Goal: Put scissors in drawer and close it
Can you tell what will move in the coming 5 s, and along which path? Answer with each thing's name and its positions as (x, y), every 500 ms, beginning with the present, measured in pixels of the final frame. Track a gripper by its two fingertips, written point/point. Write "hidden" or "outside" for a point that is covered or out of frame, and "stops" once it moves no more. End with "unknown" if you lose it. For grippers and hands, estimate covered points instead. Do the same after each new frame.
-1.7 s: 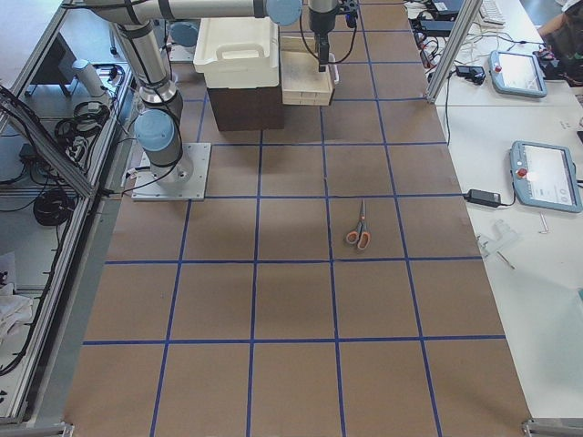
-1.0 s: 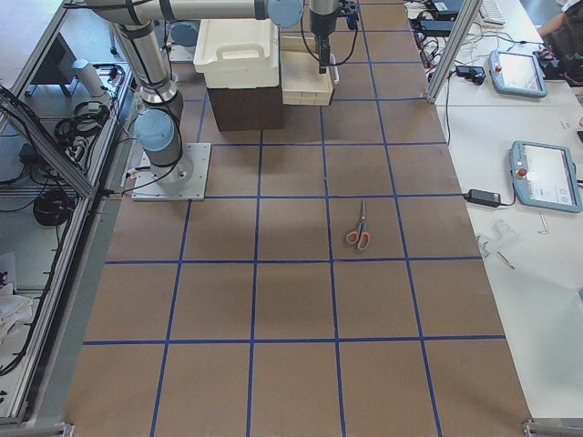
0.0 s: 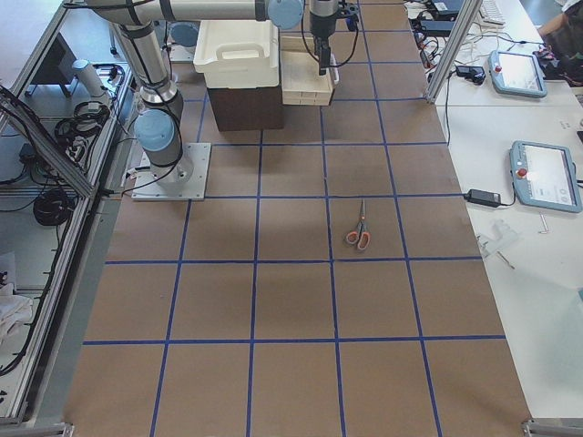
orange-handled scissors: (359, 229) (359, 229) (359, 229) (359, 229) (359, 229) (359, 229) (359, 229) (359, 227) (360, 223) (361, 168) (354, 113)
robot's right gripper: (318, 56)/(322, 74) (324, 90)/(338, 108) (343, 153)/(365, 167) (347, 191)/(372, 200) (346, 207)/(372, 212) (350, 218)/(376, 221) (347, 221)/(370, 223) (355, 224)/(365, 226) (356, 219)/(366, 220) (360, 165)/(371, 166) (353, 108)/(364, 109)

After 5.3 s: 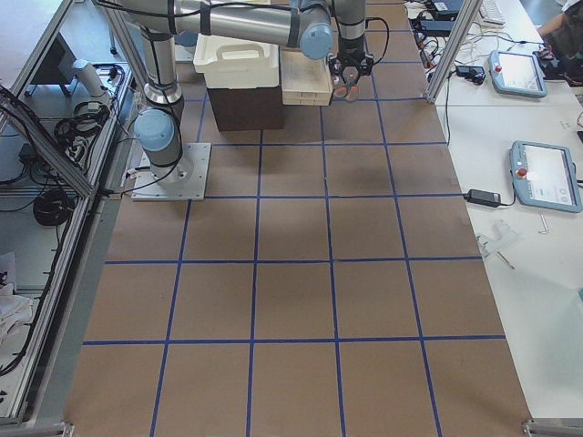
orange-handled scissors: (347, 85) (332, 77) (317, 69) (305, 64) (304, 72) (303, 77) stops
robot's left gripper: outside outside outside outside outside outside outside outside outside (318, 1)/(321, 12) (334, 14)/(341, 25)
robot's right gripper: (345, 83)/(355, 83) (323, 60)/(333, 61) (309, 61)/(318, 61) (302, 62)/(311, 62) (301, 66)/(309, 67) (302, 57)/(318, 58) (317, 51)/(341, 57) (324, 55)/(345, 67) (329, 59)/(340, 77) (329, 58)/(332, 76) (330, 59)/(331, 77)

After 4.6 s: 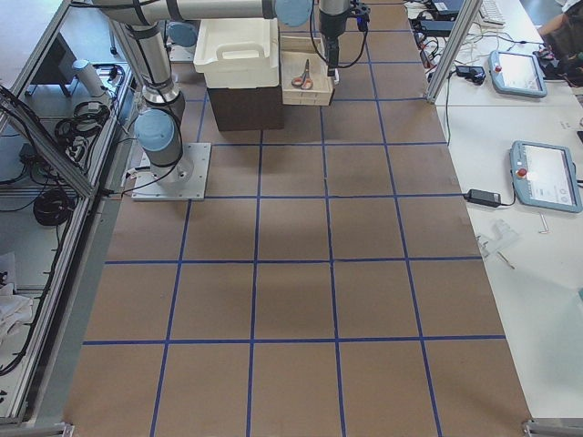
robot's left gripper: (320, 3)/(324, 15) (337, 16)/(344, 27) (346, 32)/(354, 45) (351, 46)/(359, 59) (350, 62)/(357, 76) (344, 74)/(351, 88) (334, 79)/(338, 93) (332, 83)/(336, 98) (332, 83)/(335, 97) (331, 80)/(334, 94) (329, 77)/(333, 91)

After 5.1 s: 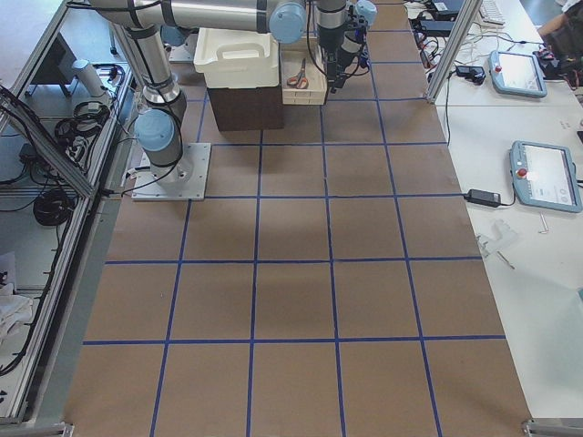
orange-handled scissors: (299, 77) (292, 77) (286, 77) hidden hidden hidden hidden hidden hidden hidden hidden
wooden drawer with white handle: (302, 71) (295, 71) (289, 71) (283, 71) (276, 71) (269, 71) (265, 71) stops
robot's left gripper: (328, 76)/(332, 90) (324, 75)/(328, 90) (317, 74)/(322, 89) (309, 72)/(314, 87) (303, 68)/(306, 84) (299, 66)/(302, 82) (294, 65)/(299, 81) (291, 64)/(296, 80) (289, 62)/(293, 79) (294, 65)/(298, 81) (303, 54)/(307, 68)

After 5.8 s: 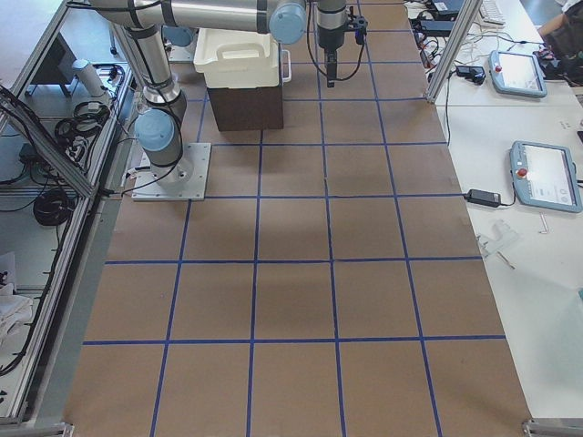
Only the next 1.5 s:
robot's left gripper: (317, 3)/(321, 14) outside outside outside

